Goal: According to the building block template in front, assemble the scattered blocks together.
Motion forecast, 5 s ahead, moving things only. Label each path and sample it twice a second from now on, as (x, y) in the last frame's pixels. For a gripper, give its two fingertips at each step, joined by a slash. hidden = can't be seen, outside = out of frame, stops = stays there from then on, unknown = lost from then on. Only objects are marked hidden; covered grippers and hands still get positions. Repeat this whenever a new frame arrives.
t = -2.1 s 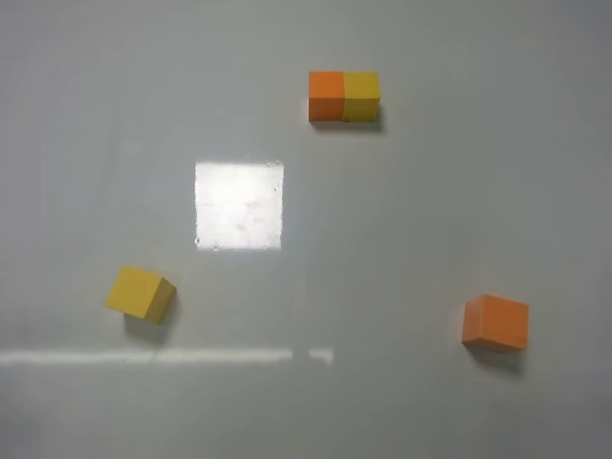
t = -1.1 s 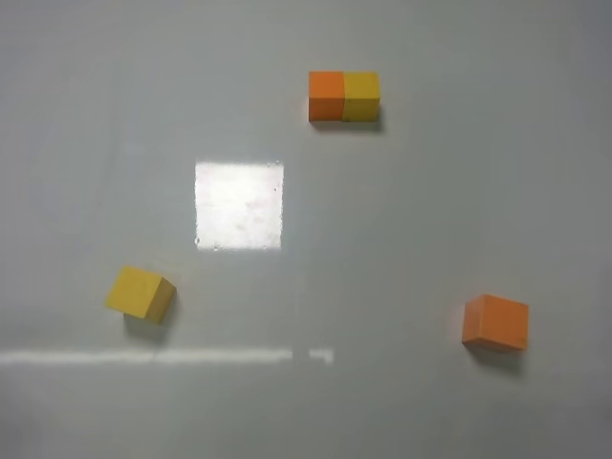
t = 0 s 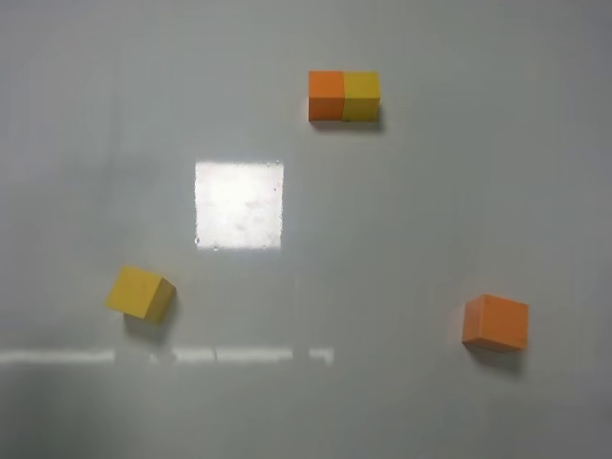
yellow cube: (141, 295) (141, 295) (141, 295) (141, 295) (141, 295) (141, 295) (141, 295) (141, 295) (175, 263) (277, 160) hidden
left gripper: outside (81, 170)/(73, 240) (128, 242)/(100, 311) (116, 244)/(81, 315) (137, 255)/(104, 329) (157, 265)/(126, 342) (153, 260)/(122, 333) (160, 267)/(133, 329) (185, 244)/(168, 290) (278, 141)/(271, 193) (342, 159)/(339, 206)

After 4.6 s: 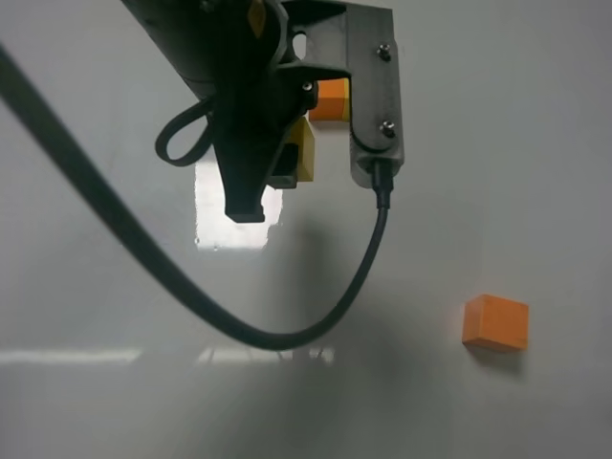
yellow cube: (290, 148) hidden hidden hidden hidden (375, 203) stops
left gripper: (290, 129)/(283, 182) (349, 163)/(346, 209) (373, 177)/(371, 220) (375, 179)/(374, 221) (378, 182)/(377, 224) (379, 173)/(378, 233) (272, 135)/(277, 199) (105, 83)/(117, 138) outside outside outside

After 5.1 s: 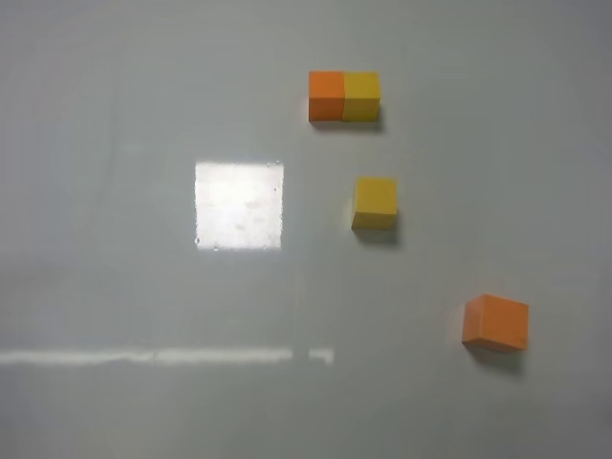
right gripper: outside outside outside outside (610, 228)/(580, 302) (562, 233)/(542, 318) (509, 253)/(497, 341) (493, 269)/(482, 352) (488, 276)/(474, 356) (483, 286)/(469, 351) (477, 296)/(464, 344)

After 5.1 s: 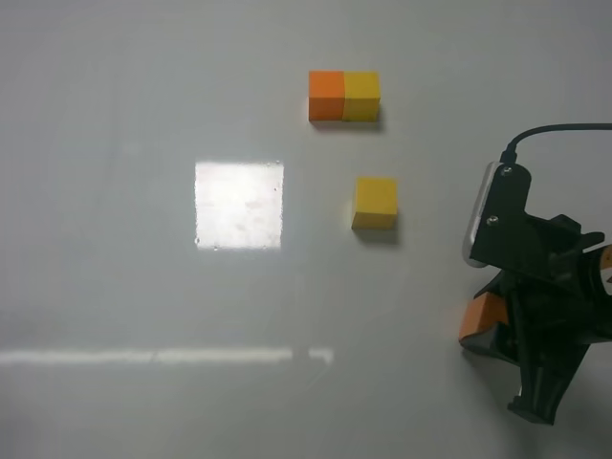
orange cube: (491, 321) (523, 271) (469, 209) (402, 191) (373, 190) (344, 189) (343, 192) (348, 196) stops
right gripper: (476, 297)/(463, 343) (499, 248)/(489, 300) (443, 187)/(440, 243) (379, 171)/(379, 224) (354, 172)/(352, 221) (329, 173)/(326, 217) (330, 176)/(326, 218) (336, 180)/(332, 221) (340, 169)/(336, 228) (350, 173)/(344, 226) (359, 177)/(353, 224)

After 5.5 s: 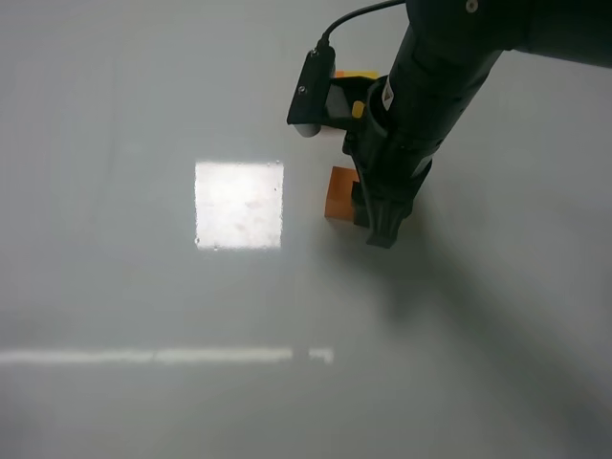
right gripper: (368, 181)/(362, 222) (371, 174)/(367, 215) (363, 171)/(362, 214) (360, 182)/(359, 224) (361, 182)/(361, 224) (364, 176)/(363, 226) (370, 146)/(367, 199) (463, 90)/(451, 136) (568, 59)/(547, 101) outside outside

